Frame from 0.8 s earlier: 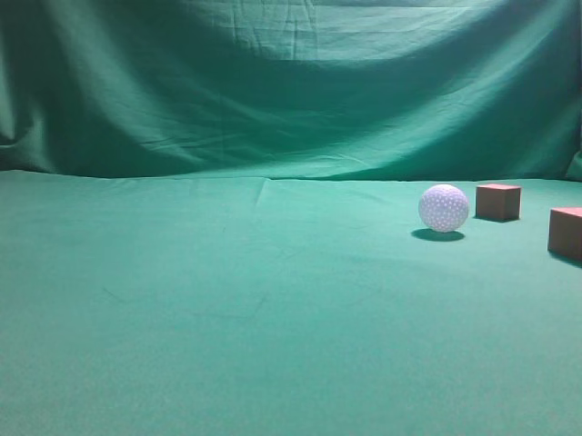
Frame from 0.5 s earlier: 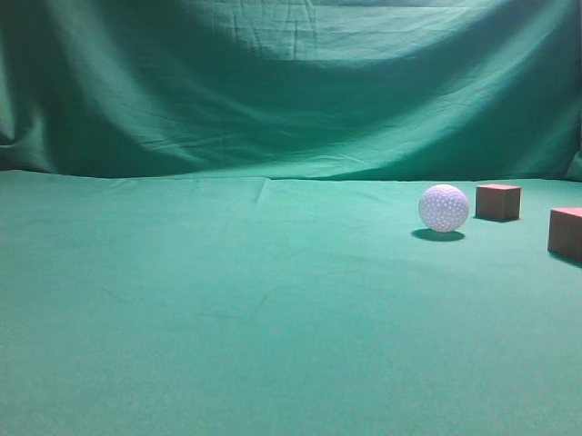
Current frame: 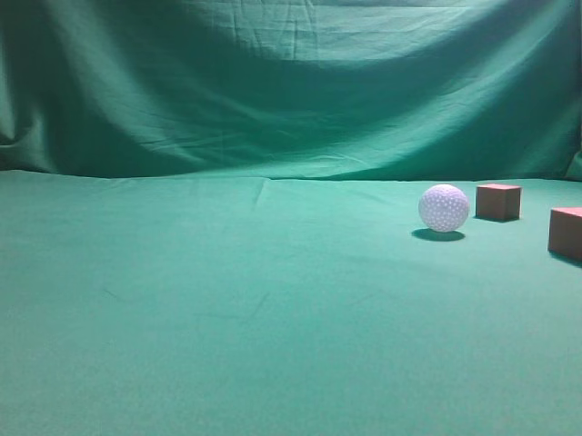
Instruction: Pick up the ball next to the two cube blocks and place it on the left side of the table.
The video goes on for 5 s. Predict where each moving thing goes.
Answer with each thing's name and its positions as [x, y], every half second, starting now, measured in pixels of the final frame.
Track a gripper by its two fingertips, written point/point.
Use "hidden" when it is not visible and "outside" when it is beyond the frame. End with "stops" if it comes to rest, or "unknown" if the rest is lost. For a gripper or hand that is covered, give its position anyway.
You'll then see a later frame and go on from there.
white dimpled ball: [444, 208] [444, 208] [444, 208] [444, 208] [444, 208] [444, 208] [416, 202] [239, 164] [63, 126] [26, 162] [5, 199]
robot's right gripper: outside outside outside outside [463, 85]/[463, 85] [419, 178]/[462, 178] [416, 217]/[453, 213] [334, 145]/[357, 147] [46, 114]/[81, 119] outside/[25, 190] [27, 91]/[70, 98]

